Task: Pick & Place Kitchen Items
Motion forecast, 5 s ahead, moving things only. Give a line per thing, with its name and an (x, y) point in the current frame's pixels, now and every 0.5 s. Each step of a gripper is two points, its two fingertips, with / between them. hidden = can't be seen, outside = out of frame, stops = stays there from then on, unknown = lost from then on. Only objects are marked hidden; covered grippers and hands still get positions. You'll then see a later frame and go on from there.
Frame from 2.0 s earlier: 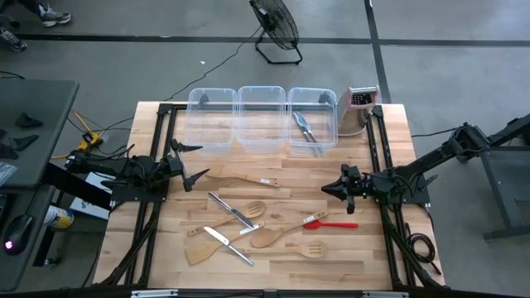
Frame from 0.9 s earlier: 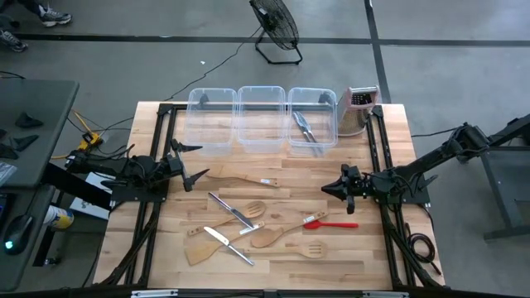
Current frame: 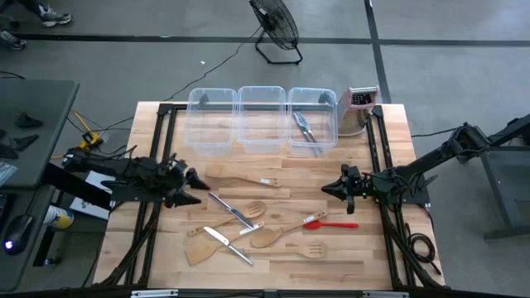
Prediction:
robot's left gripper: (209, 190)/(201, 202) (209, 196)/(204, 205) (211, 199)/(216, 198) (213, 204)/(224, 199) (224, 205)/(230, 213) (228, 186)/(228, 203) (232, 188)/(223, 207) (234, 195)/(225, 213) (234, 197)/(224, 214) (232, 203)/(224, 214) (229, 205)/(225, 212)

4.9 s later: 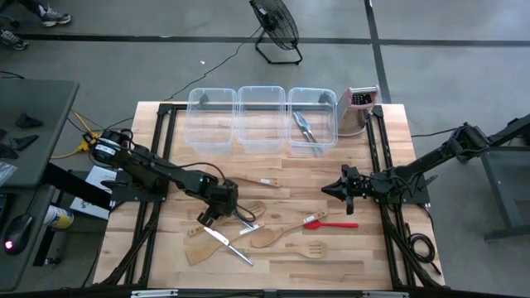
silver table knife: (231, 210) (231, 210) (231, 210) (231, 210) (230, 210) (231, 209) (224, 211) (228, 204) (250, 188) (271, 172) (273, 161)
robot's left gripper: (229, 205)/(224, 213) (232, 204)/(227, 210) (225, 204)/(221, 210) (224, 206)/(220, 212) (221, 210)/(220, 211) (221, 211)/(220, 212) (219, 211)/(219, 212) (225, 206)/(225, 207) (250, 196)/(250, 197) (273, 173)/(273, 174) (274, 164)/(274, 166)

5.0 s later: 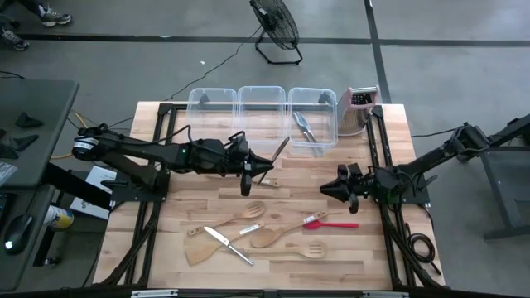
silver table knife: (273, 161) (274, 159) (274, 158) (274, 156) (274, 156) (274, 158) (278, 147) (297, 130) (317, 120) (319, 126) (318, 132)
robot's left gripper: (274, 164)/(274, 166) (274, 163)/(275, 164) (274, 163)/(275, 164) (275, 162)/(275, 163) (275, 162)/(275, 163) (275, 163)/(276, 167) (263, 154)/(264, 159) (229, 134)/(230, 139) (224, 125)/(226, 130) (218, 108)/(219, 112) (213, 103)/(214, 107)
robot's right gripper: (320, 191)/(320, 189) (296, 183)/(297, 170) (265, 181)/(265, 168) (260, 173)/(260, 164) (260, 173)/(260, 171) (260, 174)/(260, 172) (267, 163)/(267, 161) (295, 133)/(296, 132) (314, 121)/(316, 120) (315, 132)/(317, 131) (316, 137)/(317, 136)

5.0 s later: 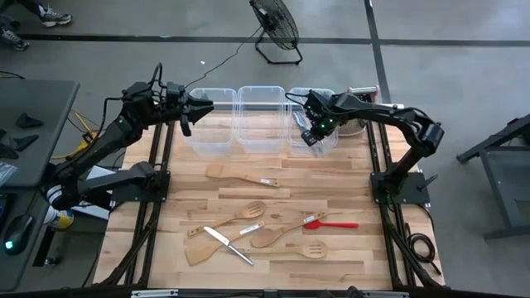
robot's left gripper: (213, 103)/(214, 107) (213, 103)/(214, 107) (213, 104)/(214, 108) (216, 123)/(216, 127) (231, 162)/(230, 167) (233, 212)/(231, 218) (232, 229)/(227, 241) (234, 243)/(229, 254) stops
robot's right gripper: (316, 137)/(317, 136) (316, 136)/(320, 133) (312, 129)/(317, 125) (314, 124)/(319, 120) (315, 135)/(318, 129) (315, 157)/(317, 150) (318, 167)/(320, 160) stops

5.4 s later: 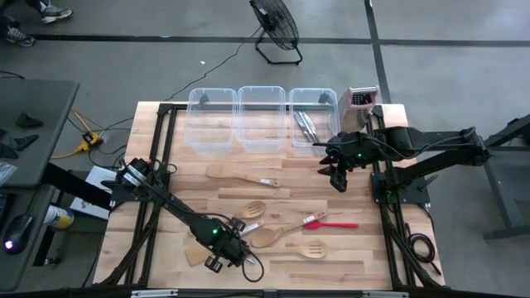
silver table knife: (228, 245) (229, 245) (225, 243) (238, 224) (263, 185) (277, 162) (284, 156) (286, 154) (286, 154) (285, 152) (286, 137)
robot's left gripper: (228, 247)/(226, 248) (227, 247)/(226, 248) (226, 249)/(226, 250) (245, 224)/(245, 225) (265, 182)/(266, 183) (282, 160)/(283, 162) (290, 151)/(291, 152) (291, 150)/(291, 152) (291, 150)/(292, 152) (291, 148)/(292, 152) (285, 138)/(288, 145)
robot's right gripper: (319, 171)/(320, 164) (319, 171)/(320, 164) (319, 171)/(320, 164) (318, 171)/(319, 164) (312, 170)/(313, 162) (302, 166)/(302, 157) (295, 158)/(295, 147) (288, 152)/(288, 143) (288, 147)/(288, 145) (288, 147)/(288, 145) (290, 133)/(290, 133)

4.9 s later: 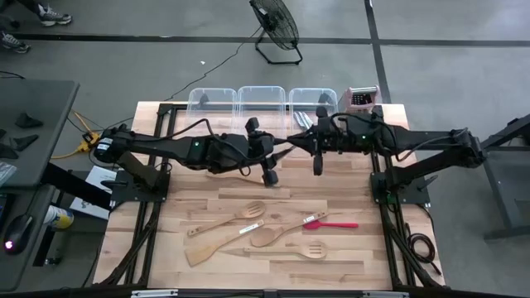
silver table knife: (282, 142) (298, 115) (305, 117) (307, 127) (308, 129) (309, 133) stops
robot's left gripper: (288, 141)/(290, 148) (264, 121)/(267, 127) (253, 91)/(255, 97) (238, 72)/(241, 77) (234, 71)/(237, 76) (234, 73)/(236, 77) (229, 84)/(232, 88) (237, 110)/(239, 114) (244, 138)/(244, 144) (249, 163)/(247, 173) (238, 173)/(236, 183)
robot's right gripper: (289, 138)/(289, 138) (301, 108)/(301, 108) (307, 85)/(307, 84) (303, 87)/(304, 87) (303, 87)/(305, 86) (305, 87)/(310, 84) (316, 90)/(321, 85) (323, 109)/(326, 104) (329, 108)/(333, 102) (339, 101)/(343, 96) (341, 100)/(345, 94)

